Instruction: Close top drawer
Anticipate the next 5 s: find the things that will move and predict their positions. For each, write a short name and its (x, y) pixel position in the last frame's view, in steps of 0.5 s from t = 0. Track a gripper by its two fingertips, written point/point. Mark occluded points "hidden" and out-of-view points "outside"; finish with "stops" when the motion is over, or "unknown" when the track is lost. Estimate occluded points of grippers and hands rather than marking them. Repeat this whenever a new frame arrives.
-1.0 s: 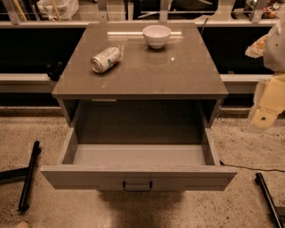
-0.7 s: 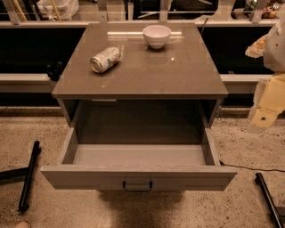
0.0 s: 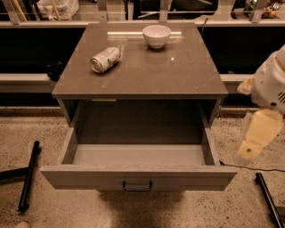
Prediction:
grey drawer with black handle: (139, 143) (139, 143) (139, 143) (139, 143) (139, 143) (139, 131) (139, 131) (139, 124) (139, 121) (139, 116) (139, 114)
robot gripper with yellow fingers: (240, 163)/(237, 149) (225, 186)/(222, 173) (211, 196)/(208, 183) (207, 205)/(204, 193) (204, 214)/(200, 203) (198, 193)/(195, 185) (198, 185)/(195, 177) (198, 178)/(195, 171) (192, 165)/(190, 158) (191, 156)/(188, 149) (184, 144)/(182, 138)

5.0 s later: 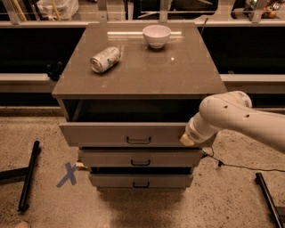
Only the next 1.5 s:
robot gripper with yellow fingers: (184, 144)/(182, 138) (181, 137)/(178, 131) (187, 140)/(185, 134) (194, 144)/(191, 138)

